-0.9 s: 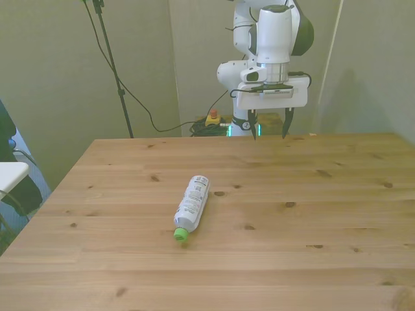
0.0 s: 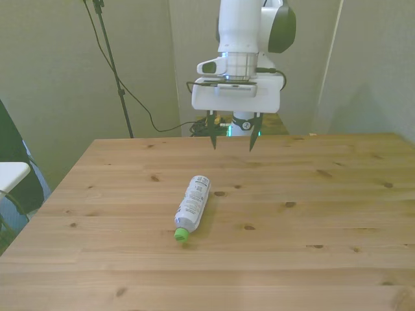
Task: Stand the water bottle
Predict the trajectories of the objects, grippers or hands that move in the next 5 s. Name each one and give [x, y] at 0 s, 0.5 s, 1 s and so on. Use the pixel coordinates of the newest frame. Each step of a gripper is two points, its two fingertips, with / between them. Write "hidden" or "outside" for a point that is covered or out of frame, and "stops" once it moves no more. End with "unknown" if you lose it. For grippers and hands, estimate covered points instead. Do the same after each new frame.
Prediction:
water bottle with green cap: [193, 206] [193, 206] [193, 206] [193, 206] [193, 206] [195, 207] [200, 205] [228, 201] [251, 174] [236, 198] [239, 231]
gripper: [218, 145]/[250, 147] [180, 185]/[214, 189] [172, 222]/[206, 228] [174, 232]/[207, 239] [173, 232]/[204, 239] [181, 234]/[200, 239] [190, 234]/[200, 236] [216, 209]/[228, 211] [240, 166]/[251, 169] [224, 179]/[236, 184] [229, 208]/[242, 214]

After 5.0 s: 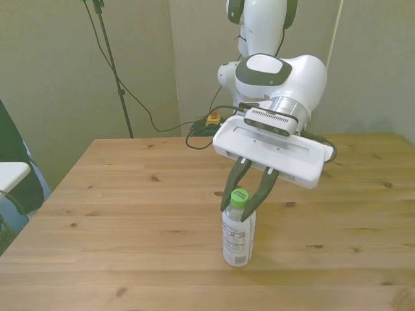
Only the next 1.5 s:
gripper: [229, 208]/[242, 214] [230, 212]/[243, 218] [227, 206]/[248, 216] [230, 166]/[269, 176]

